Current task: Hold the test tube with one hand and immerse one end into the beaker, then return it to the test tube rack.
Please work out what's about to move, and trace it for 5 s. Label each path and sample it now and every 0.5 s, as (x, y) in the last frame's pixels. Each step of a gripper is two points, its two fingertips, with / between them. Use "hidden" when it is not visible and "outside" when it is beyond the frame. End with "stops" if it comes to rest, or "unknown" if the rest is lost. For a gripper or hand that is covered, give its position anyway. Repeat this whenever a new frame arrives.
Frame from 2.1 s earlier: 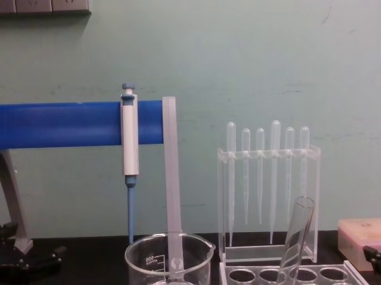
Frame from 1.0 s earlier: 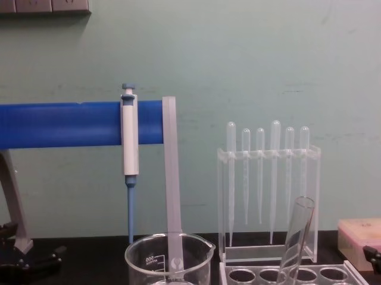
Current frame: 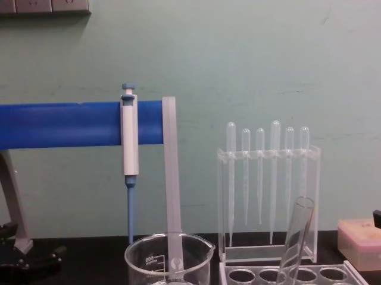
glass test tube: (289, 271) (289, 271) (289, 271) (289, 271) (289, 271) (289, 271) (290, 271) (291, 269) (292, 259) (291, 239) (276, 185)
robot's right gripper: outside (373, 260)/outside (336, 272)/(342, 228) (304, 271)/(312, 230) (290, 262)/(299, 223) (284, 254)/(293, 218) (283, 251)/(292, 220) (286, 242)/(291, 226) (289, 238)/(292, 230) (287, 208)/(289, 200) (271, 150)/(273, 145)

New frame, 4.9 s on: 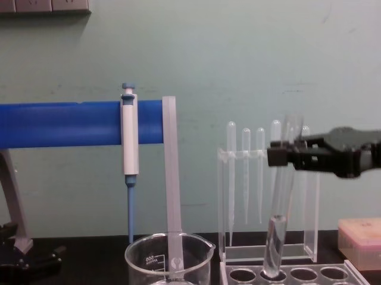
glass test tube: (282, 196) (249, 142) (212, 135) (187, 150) (181, 197) (177, 229) (176, 237) (176, 246) stops
robot's right gripper: (276, 161)/(278, 156) (240, 104)/(242, 101) (198, 84)/(201, 81) (175, 112)/(179, 108) (169, 173)/(172, 166) (164, 201)/(167, 193) (166, 210)/(168, 201) (165, 219)/(167, 210) stops

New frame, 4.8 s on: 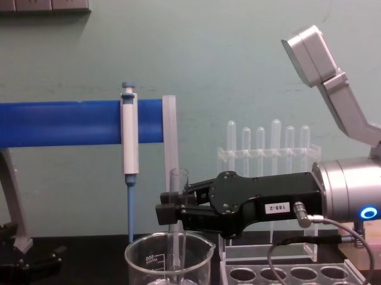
glass test tube: (176, 246) (176, 246) (176, 246) (176, 246) (176, 246) (175, 245) (173, 224) (173, 191) (181, 153) (209, 143) (254, 164)
robot's right gripper: (165, 217)/(168, 208) (165, 217)/(168, 208) (165, 217)/(168, 208) (165, 217)/(168, 208) (165, 217)/(168, 208) (165, 217)/(168, 208) (160, 197)/(162, 188) (161, 158)/(163, 150) (168, 114)/(170, 109) (199, 104)/(200, 99) (249, 120)/(249, 114)

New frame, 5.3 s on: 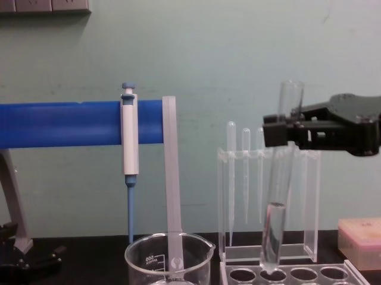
glass test tube: (280, 177) (301, 204) (297, 214) (294, 219) (292, 224) (289, 229) (290, 239) (290, 252) (291, 258) stops
robot's right gripper: (273, 141)/(273, 134) (292, 169)/(292, 161) (289, 180)/(289, 171) (286, 180)/(287, 171) (282, 182)/(283, 173) (281, 194)/(282, 185) (281, 205)/(282, 196) (281, 221)/(281, 211) (281, 228)/(282, 219) stops

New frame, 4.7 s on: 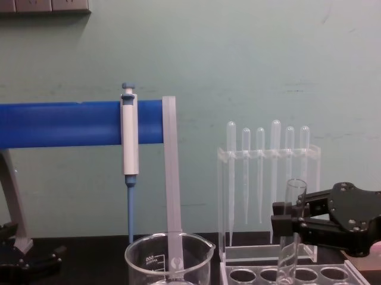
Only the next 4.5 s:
glass test tube: (289, 258) (290, 262) (290, 264) (285, 271) stops
robot's right gripper: (280, 229)/(280, 219) (281, 232)/(282, 222) (281, 234)/(282, 223) (277, 244)/(280, 214) (278, 230)/(283, 187) (283, 166)/(293, 128) (318, 172)/(355, 144) (322, 198)/(367, 176) (316, 198)/(360, 176) (316, 198)/(360, 176)

